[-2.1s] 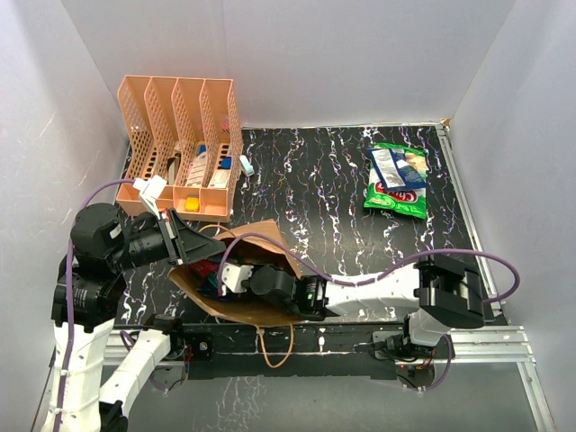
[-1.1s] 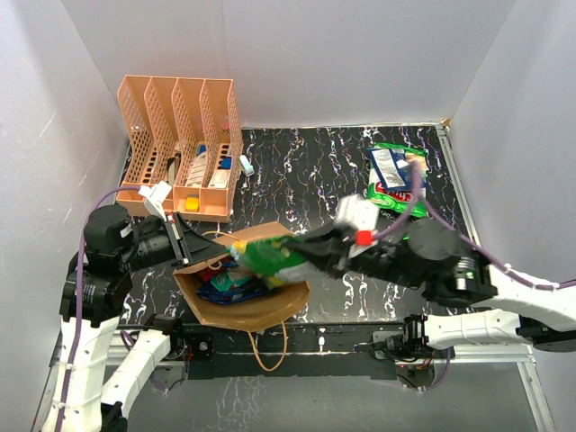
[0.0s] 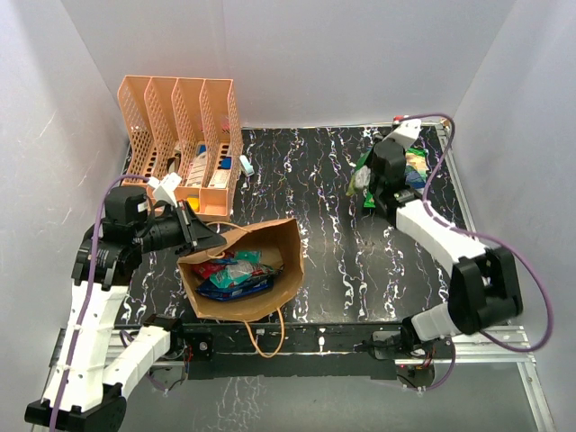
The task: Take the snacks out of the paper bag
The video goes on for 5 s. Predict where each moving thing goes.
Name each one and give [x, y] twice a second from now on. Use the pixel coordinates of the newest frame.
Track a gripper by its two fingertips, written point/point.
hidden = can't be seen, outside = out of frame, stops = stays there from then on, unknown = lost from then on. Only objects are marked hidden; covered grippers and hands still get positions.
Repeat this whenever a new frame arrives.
brown paper bag: [244, 270] [243, 265] [243, 266] [244, 273] [244, 279] [246, 284] [243, 283] [243, 284] stops
small green snack packet: [364, 174] [384, 138] [397, 175] stops
teal snack packet: [236, 271] [235, 270] [235, 270] [236, 272] [237, 275] [234, 280] [234, 282] stops
small red candy packet: [208, 268] [207, 266] [207, 266] [209, 270] [212, 274] [212, 277] [212, 279] hidden hidden hidden hidden
robot's left gripper: [225, 239]/[226, 239] [226, 234]/[227, 234] [227, 235]/[227, 235] [225, 238]/[226, 238] [225, 245]/[226, 245] [224, 256]/[224, 256] [226, 259]/[226, 258] [227, 262]/[227, 261] stops
robot's right gripper: [379, 144]/[381, 145] [412, 122]/[413, 123] [415, 191]/[418, 199] [396, 186]/[414, 207] [301, 209]/[323, 200] [252, 273]/[254, 236] [238, 334]/[234, 310] [254, 307]/[251, 287] [266, 294]/[262, 276] [265, 291]/[259, 274] [259, 290]/[257, 284]

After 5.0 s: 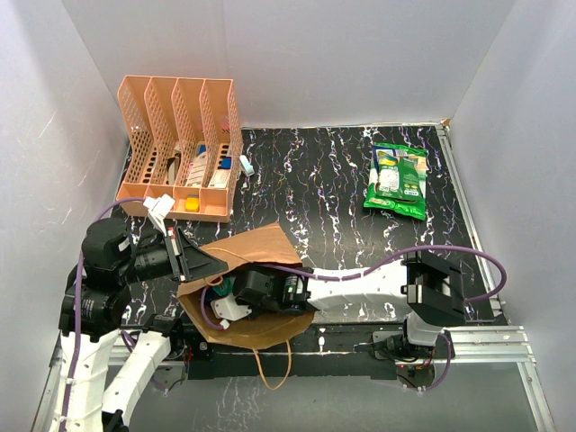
brown paper bag: [246, 287] [242, 290] [243, 290] [242, 277] [242, 268] [242, 260] [243, 254] stops
blue Kettle chips bag: hidden [236, 300] [232, 312] [227, 285] [260, 227] [307, 132] [346, 163] [374, 134] [393, 168] stops
dark blue snack packet: hidden hidden hidden [247, 296] [254, 287] [256, 283] [257, 277] [259, 271] hidden hidden [259, 271]
teal snack packet: [233, 286] [232, 286] [237, 289] hidden [247, 281] [252, 274] [250, 270] [251, 267] stops
small red candy packet: hidden hidden [212, 288] hidden [224, 280] [226, 277] [226, 275] [229, 273] hidden hidden [229, 272]
blue M&M's packet: hidden hidden [212, 282] [212, 270] [212, 273] [212, 272] [213, 271] stops
robot's left gripper: [227, 264]/[228, 264] [227, 263]/[227, 263] [223, 254]/[223, 254] [213, 243]/[214, 243] [214, 241]/[214, 241] [216, 242]/[216, 242] [217, 242]/[218, 241] [218, 239]/[219, 239] stops
robot's right gripper: [259, 290]/[257, 283] [256, 294]/[255, 292] [253, 289]/[252, 286] [244, 271]/[244, 268] [282, 196]/[284, 192] [340, 132]/[343, 131] [365, 154]/[367, 153] [377, 118]/[379, 119] [408, 172]/[409, 174] [411, 181]/[414, 187] [409, 198]/[424, 213]

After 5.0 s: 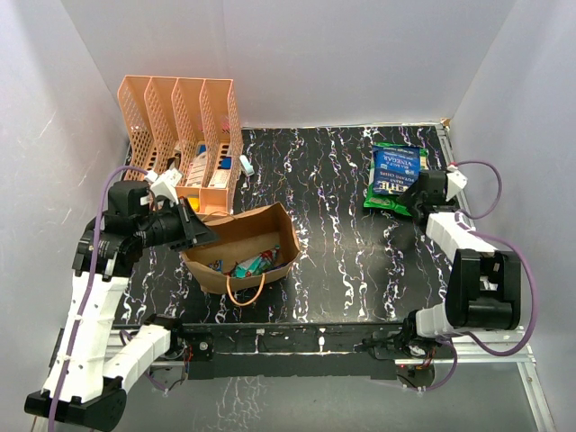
brown paper bag: [242, 250] [242, 257] [242, 283] [242, 292] [240, 293] [239, 294] stops
dark blue snack packet: [259, 271] [258, 281] [255, 294] [255, 300] [253, 304] [252, 307] [251, 308] [244, 309] [230, 315] [276, 191] [316, 101]
teal snack packet: [254, 266] [253, 270] [249, 280] [251, 284] [249, 287] [248, 290] [246, 292] [243, 295] [245, 300] [248, 299] [248, 296]
small red candy packet: [229, 272] [226, 276] [229, 279] [230, 280] stops
blue M&M's packet: [215, 267] [213, 272] [213, 279] [214, 285] [215, 288] [215, 290] [217, 293] [219, 294] [219, 294] [218, 290] [217, 287]
robot's left gripper: [217, 236]/[218, 236] [218, 238]/[219, 238] [218, 250]/[218, 250] [220, 249]/[221, 249] [221, 257]/[221, 257] [222, 262]/[223, 262] [223, 265]/[223, 265] [221, 266]/[222, 266] [220, 263]/[220, 262] [218, 259]/[219, 258] [216, 252]/[217, 252]
robot's right gripper: [406, 199]/[422, 213] [310, 229]/[329, 230] [286, 211]/[304, 200] [242, 328]/[239, 293] [243, 342]/[237, 320] [257, 333]/[249, 314] [264, 319]/[257, 299] [256, 302]/[255, 300] [248, 314]/[247, 310] [286, 205]/[288, 202] [325, 124]/[328, 124]

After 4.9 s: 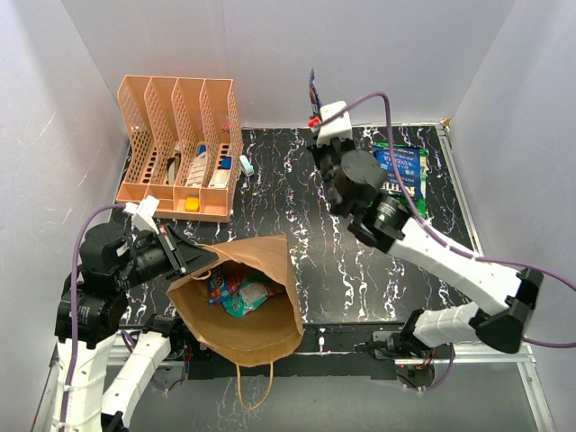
brown paper bag: [239, 299] [239, 292] [237, 283] [237, 283] [238, 288] [239, 295] [238, 300] stops
dark blue snack packet: [316, 101] hidden [347, 187] [334, 188] stops
blue M&M's packet: [217, 287] [216, 284] [216, 280] [216, 280] [216, 282] [217, 287] [218, 293] stops
robot's left gripper: [216, 253]/[217, 253] [215, 247]/[215, 247] [214, 237]/[215, 237] [216, 244]/[217, 244] [215, 240]/[216, 240] [228, 238]/[229, 238] [231, 257]/[232, 256] [228, 262]/[229, 262] [222, 266]/[222, 266] stops
robot's right gripper: [324, 126]/[327, 125] [331, 136]/[334, 135] [344, 180]/[346, 180] [315, 187]/[330, 186] [316, 183]/[345, 181] [308, 181]/[333, 171] [246, 328]/[238, 294] [232, 340]/[228, 316] [253, 328]/[246, 304] [260, 318]/[252, 294] [259, 305]/[253, 280]

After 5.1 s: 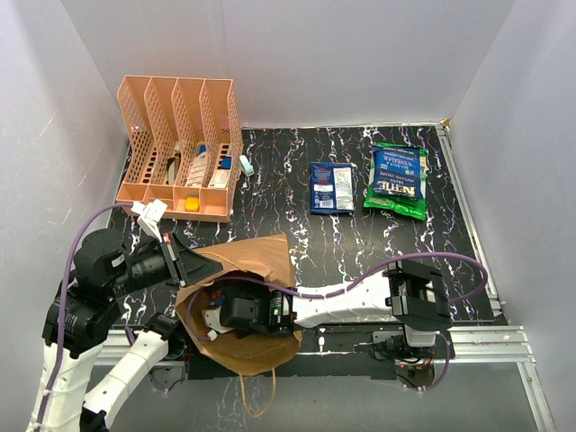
brown paper bag: [240, 302] [242, 297] [243, 292] [239, 297] [235, 295] [234, 287] [235, 273] [238, 275] [239, 281] [234, 288] [228, 290]
teal snack packet: hidden hidden [239, 297] [235, 312] [240, 309] [278, 185] [308, 172] [322, 175] [323, 181] [326, 184] [327, 184]
small red candy packet: hidden hidden [214, 292] [226, 294] hidden [237, 287] [232, 277] [231, 276] [233, 280] hidden hidden
blue M&M's packet: [218, 296] [217, 291] [216, 291] [213, 295] [213, 291] [213, 291] [210, 286] [211, 288] [214, 293] [209, 296] hidden
robot's left gripper: [222, 264]/[222, 264] [223, 263]/[223, 263] [223, 264]/[223, 264] [220, 261]/[221, 261] [217, 258]/[217, 257] [215, 257]/[216, 256] [212, 255]/[213, 254] [220, 247]/[220, 247] [226, 262]/[227, 262] [220, 271]/[221, 271] [219, 277]/[220, 276]
robot's right gripper: [259, 305]/[253, 281] [263, 297]/[258, 273] [255, 286]/[255, 282] [252, 308]/[251, 304] [259, 314]/[259, 309] [285, 192]/[289, 188] [333, 146]/[337, 145] [338, 174]/[340, 172] [337, 187]/[339, 185] [330, 200]/[343, 188] [323, 217]/[343, 204]

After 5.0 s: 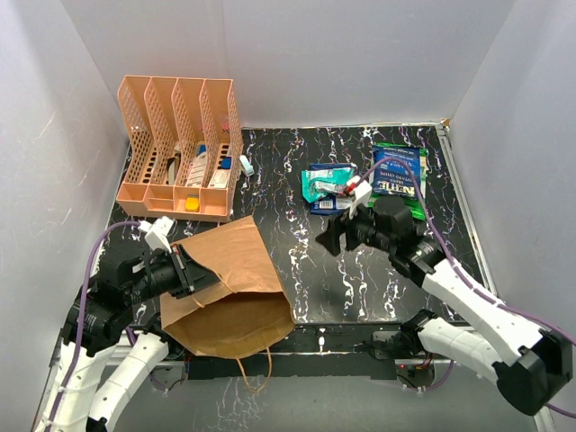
brown paper bag: [228, 290] [228, 290] [228, 290] [227, 289] [219, 285] [213, 273] [220, 272] [219, 273] [216, 276] [220, 271] [230, 266]
robot's left gripper: [220, 275]/[221, 275] [225, 269]/[226, 269] [227, 265]/[228, 265] [226, 264]/[227, 264] [228, 264]/[229, 264] [230, 264]/[230, 264] [233, 258]/[233, 257] [238, 256]/[239, 256] [243, 257]/[243, 256] [241, 260]/[241, 260] [230, 270]/[231, 270]
robot's right gripper: [315, 238]/[333, 224] [263, 323]/[261, 289] [222, 345]/[219, 324] [214, 317]/[213, 300] [205, 310]/[203, 290] [198, 294]/[198, 273] [222, 316]/[224, 291] [213, 306]/[216, 292] [187, 304]/[191, 281] [191, 275]/[197, 263] [230, 271]/[235, 263]

